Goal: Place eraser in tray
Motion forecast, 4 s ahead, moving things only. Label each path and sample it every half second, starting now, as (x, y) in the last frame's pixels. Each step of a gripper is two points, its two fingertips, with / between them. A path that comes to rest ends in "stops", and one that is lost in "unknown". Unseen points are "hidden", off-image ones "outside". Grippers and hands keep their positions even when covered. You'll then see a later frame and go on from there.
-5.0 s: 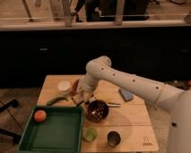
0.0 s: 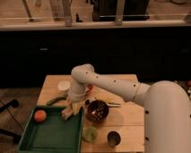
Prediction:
wooden-backed eraser: (68, 113) (68, 114) (67, 113) (65, 115) (64, 119) (63, 123) (62, 127) (60, 128) (58, 130)
robot's right gripper: (72, 114)/(66, 108) (72, 115)/(66, 109) (74, 116)/(65, 108) (68, 114)/(66, 112) (65, 117)/(64, 116) (64, 121)/(62, 121) (62, 126)/(61, 125) (63, 128)/(54, 126) (67, 131)/(46, 126)

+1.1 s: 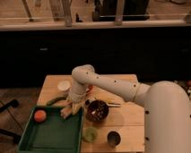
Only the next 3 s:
wooden-backed eraser: (67, 113) (65, 116) (64, 120) (63, 124) (61, 127) (59, 129) (57, 130)
robot's right gripper: (73, 116)/(65, 108) (67, 114)/(66, 113) (65, 118)/(63, 117) (63, 123)/(62, 122) (62, 126)/(60, 126) (64, 129)/(52, 126) (68, 131)/(46, 126)

